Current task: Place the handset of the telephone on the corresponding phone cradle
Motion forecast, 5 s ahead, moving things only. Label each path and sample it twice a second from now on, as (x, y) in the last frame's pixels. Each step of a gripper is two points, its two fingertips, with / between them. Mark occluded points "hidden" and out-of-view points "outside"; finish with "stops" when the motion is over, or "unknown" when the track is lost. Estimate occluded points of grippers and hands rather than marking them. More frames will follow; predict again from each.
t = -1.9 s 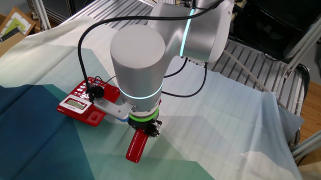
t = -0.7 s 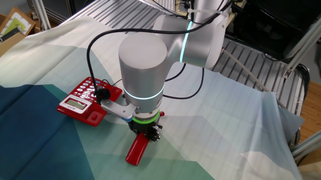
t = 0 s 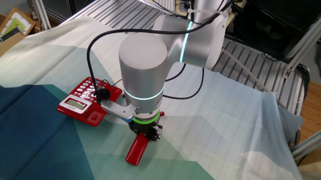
black robot gripper: (139, 136)/(151, 141) (139, 136)/(151, 141) (139, 136)/(151, 141) (139, 138)/(156, 144) (139, 138)/(157, 145) (139, 141)/(156, 148) (138, 144)/(155, 152) (137, 146)/(154, 153) (138, 145)/(151, 151) (138, 143)/(151, 149) (138, 140)/(151, 146)

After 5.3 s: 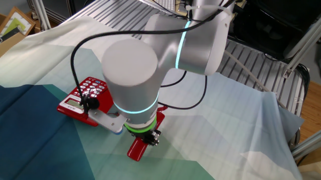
red telephone handset: (146, 134) (146, 132) (145, 129) (144, 121) (142, 119) stops
black robot gripper: (138, 138)/(150, 145) (137, 135)/(150, 141) (137, 132)/(149, 138) (135, 124)/(148, 131) (133, 121)/(146, 128) (132, 121)/(144, 128) stops

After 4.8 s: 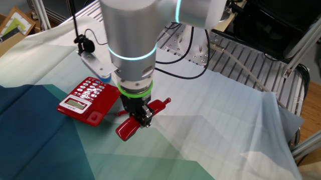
red telephone handset: (141, 119) (141, 120) (140, 118) (138, 112) (136, 107) (128, 103) (121, 100) (113, 96) (108, 93) (103, 93) (105, 96)
black robot gripper: (132, 119)/(142, 128) (131, 121)/(141, 130) (131, 118)/(143, 127) (129, 112)/(142, 120) (127, 107)/(140, 114) (120, 103)/(132, 110) (112, 99)/(124, 106) (104, 96)/(116, 102) (99, 93)/(111, 98) (94, 93)/(106, 100) (96, 96)/(108, 102)

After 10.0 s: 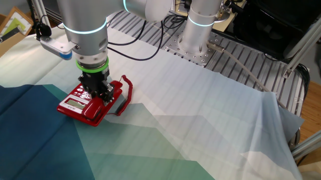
black robot gripper: (94, 98)/(106, 105) (94, 98)/(106, 105) (94, 98)/(106, 105) (95, 101)/(107, 107) (93, 102)/(105, 107) (93, 102)/(105, 107) (95, 101)/(107, 107) (95, 102)/(107, 107) (95, 102)/(107, 107) (92, 100)/(112, 109) (92, 100)/(112, 109)

